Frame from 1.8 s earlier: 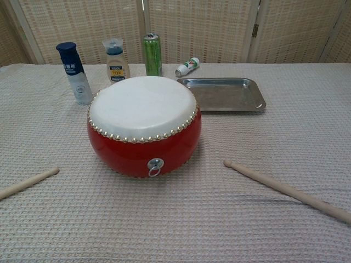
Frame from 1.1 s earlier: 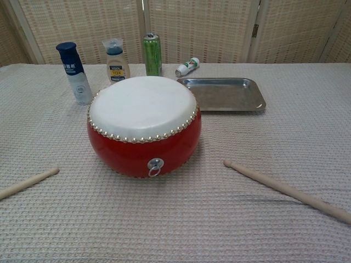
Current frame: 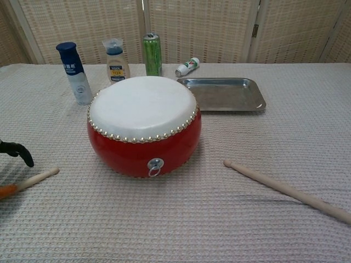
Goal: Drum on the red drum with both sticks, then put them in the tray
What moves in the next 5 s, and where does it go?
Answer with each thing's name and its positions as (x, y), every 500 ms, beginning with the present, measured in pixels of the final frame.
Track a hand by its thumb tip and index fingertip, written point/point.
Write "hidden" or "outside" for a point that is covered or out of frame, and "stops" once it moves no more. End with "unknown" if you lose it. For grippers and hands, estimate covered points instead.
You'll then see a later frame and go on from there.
wooden drumstick: (23, 185) (23, 185) (23, 186) (21, 179) (10, 152) (3, 166) stops
left robot hand: (15, 188)/(31, 165) (17, 195)/(30, 175) (24, 194)/(31, 178) (27, 185)/(30, 175) (12, 146)/(15, 143) (0, 125)/(1, 123) outside outside outside (2, 118)/(2, 135) (9, 128)/(6, 142)

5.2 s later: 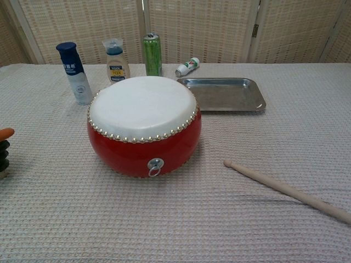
wooden drumstick: (1, 167) (1, 156) (2, 124) hidden hidden hidden hidden hidden hidden hidden hidden
left robot hand: (13, 131)/(8, 144) (18, 130)/(12, 141) (19, 137)/(10, 147) (10, 129)/(2, 141) (4, 126)/(0, 137) (7, 135)/(0, 142) (10, 144)/(0, 147) outside outside outside outside
right robot hand: outside outside outside outside outside outside outside outside outside (304, 180)/(285, 147) (270, 190)/(257, 166)

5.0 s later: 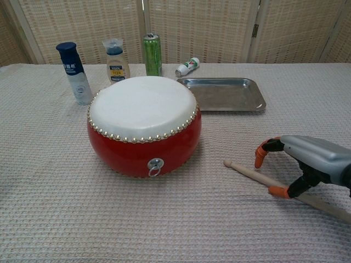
wooden drumstick: (291, 191) (277, 179) (279, 146) (286, 81) (302, 82) (302, 115) (317, 115) (332, 117) (335, 124) (326, 118) (304, 122)
right robot hand: (270, 190)/(257, 166) (262, 186)/(257, 175) (271, 150)/(267, 137) (284, 76)/(279, 70) (307, 66)/(295, 65) (297, 77)/(283, 78) (310, 94)/(303, 97) (314, 118)/(309, 123) (308, 131)/(310, 137) (294, 142)/(303, 142) (287, 145)/(295, 142)

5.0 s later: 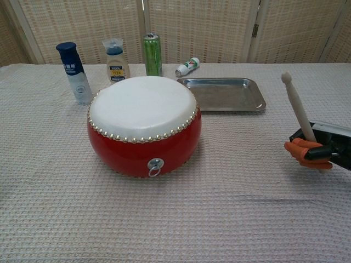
wooden drumstick: hidden (8, 95) (29, 68) (55, 79) (60, 69) (71, 82) (76, 83) (76, 74) (78, 71) (80, 78) (81, 76)
wooden drumstick: (304, 122) (292, 97) (232, 79) (205, 63) (212, 77) (212, 62) (211, 69) (213, 69) (216, 86) (213, 51) (209, 81)
left robot hand: outside (2, 108)/(0, 105) (34, 81)/(16, 79) (56, 89)/(35, 88) (59, 80)/(38, 80) (68, 92)/(49, 91) (73, 92)/(54, 91) (72, 84)/(53, 83) (73, 81)/(54, 79) (75, 86)/(56, 84) (76, 84)/(56, 83)
right robot hand: (287, 145)/(295, 142) (290, 114)/(295, 107) (234, 93)/(237, 87) (211, 77)/(214, 71) (220, 91)/(222, 84) (218, 77)/(220, 70) (216, 83)/(218, 76) (219, 83)/(221, 76) (223, 99)/(224, 93) (217, 67)/(220, 60) (217, 93)/(219, 87)

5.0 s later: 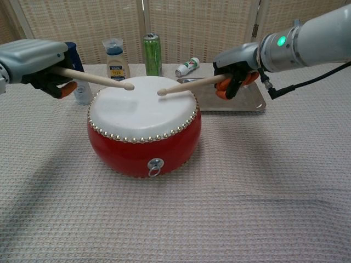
wooden drumstick: (81, 76) (77, 58) (59, 53) (48, 66) (45, 72) (43, 71) (36, 70) (35, 66) (48, 60) (88, 59) (117, 57)
wooden drumstick: (209, 81) (214, 83) (244, 86) (290, 92) (287, 100) (265, 85) (239, 89) (229, 93) (230, 84) stops
left robot hand: (76, 84)/(56, 83) (69, 68)/(50, 67) (53, 64)/(32, 63) (44, 76)/(23, 76) (42, 82)/(21, 82) (38, 82)/(18, 81) (31, 81)/(9, 80) (30, 78)/(8, 77) (46, 72)/(23, 72) (81, 70)/(62, 68) (105, 68)/(87, 65)
right robot hand: (217, 93)/(219, 87) (221, 95)/(223, 88) (247, 100)/(249, 94) (288, 106)/(291, 100) (287, 113)/(290, 107) (270, 96)/(272, 91) (247, 97)/(247, 86) (234, 96)/(225, 67) (228, 86)/(216, 55) (217, 69)/(196, 41) (181, 80)/(162, 50)

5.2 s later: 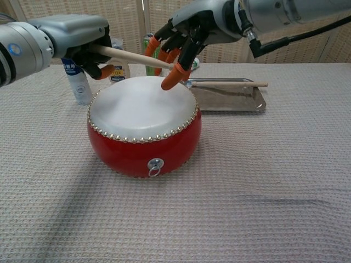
wooden drumstick: (127, 56) (135, 60) (138, 58) (140, 52) (145, 48) (157, 38) (203, 32) (237, 50) (235, 76) (226, 87) (226, 100)
left robot hand: (113, 67)/(95, 64) (121, 69)/(106, 65) (122, 72)/(110, 69) (119, 77)/(118, 64) (115, 83)/(129, 53) (110, 78)/(128, 24) (91, 69)/(105, 19) (78, 70)/(92, 18) (70, 73)/(85, 22) (65, 75)/(80, 25) (62, 74)/(76, 23)
right robot hand: (164, 87)/(147, 56) (146, 81)/(137, 70) (142, 68)/(137, 76) (146, 61)/(142, 73) (153, 58)/(150, 69) (172, 49)/(168, 60) (222, 44)/(217, 56) (254, 59)/(251, 68) (251, 82)/(248, 89) (240, 92)/(232, 92) (236, 97)/(225, 68)

